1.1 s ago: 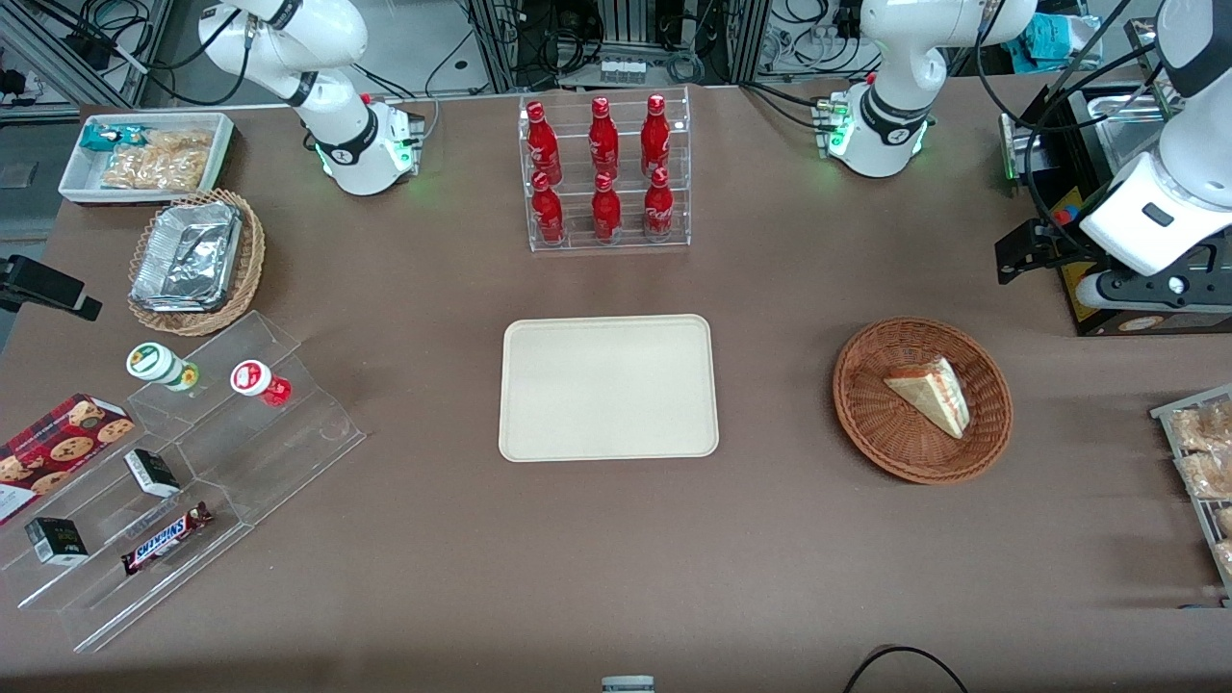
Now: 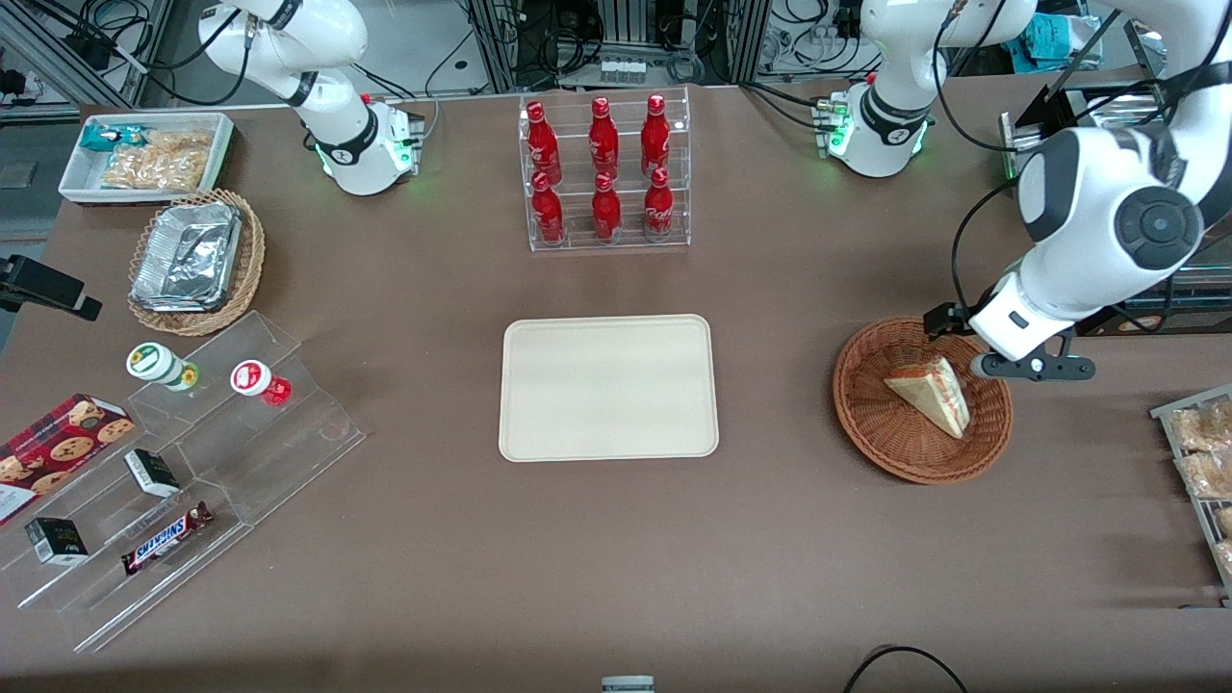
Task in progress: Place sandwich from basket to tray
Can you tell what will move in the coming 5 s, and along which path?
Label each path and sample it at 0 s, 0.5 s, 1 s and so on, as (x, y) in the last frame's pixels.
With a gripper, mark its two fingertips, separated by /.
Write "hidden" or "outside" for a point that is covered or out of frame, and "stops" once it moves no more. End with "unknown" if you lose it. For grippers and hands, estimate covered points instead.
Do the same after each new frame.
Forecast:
triangular sandwich: (932, 395) (932, 395) (932, 395) (932, 395) (932, 397) (920, 390) (840, 388) (719, 391) (653, 390) (620, 388) (606, 386)
gripper: (933, 337)/(996, 339) (929, 357)/(981, 339) (930, 378)/(964, 341) (927, 394)/(954, 354) (922, 396)/(937, 361) (929, 380)/(934, 371) (846, 368)/(854, 364) (711, 368)/(718, 366) (633, 363)/(640, 361) (609, 361)/(617, 360) (599, 365)/(614, 362)

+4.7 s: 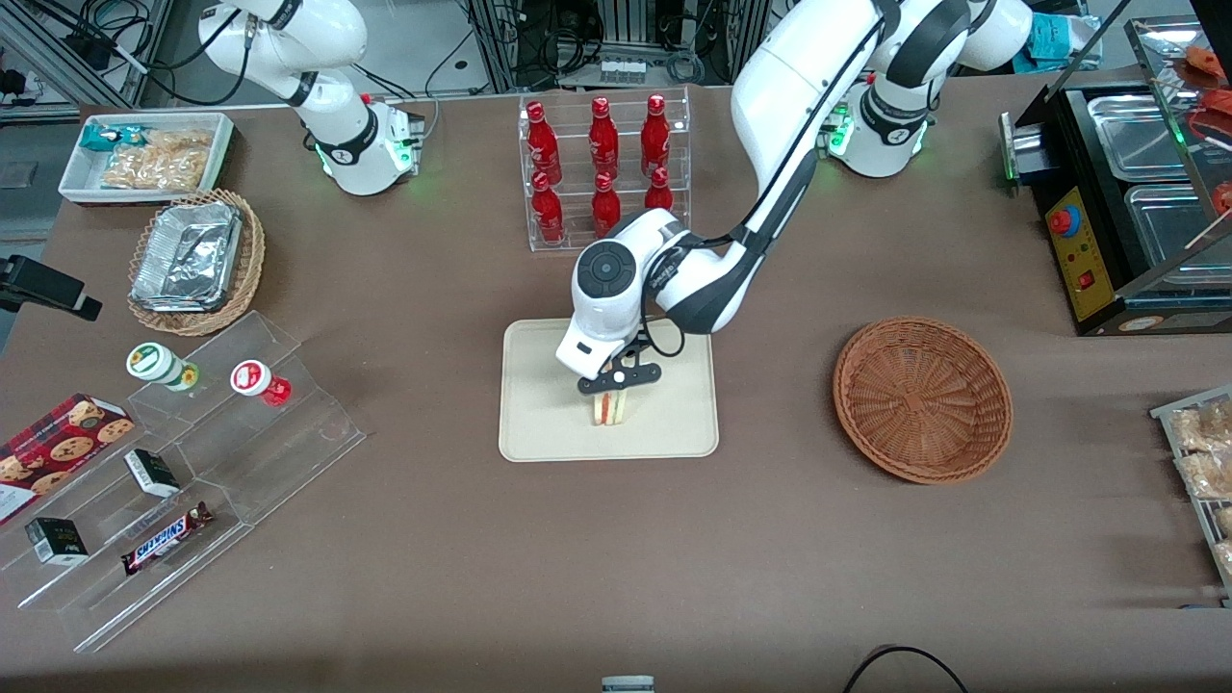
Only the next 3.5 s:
gripper: (606, 363)/(613, 362) (591, 368)/(617, 362) (592, 359)/(644, 344) (656, 357)/(709, 335) (746, 352)/(804, 334) (832, 295)/(900, 289) (917, 261)/(991, 262) (972, 255)/(1050, 252)

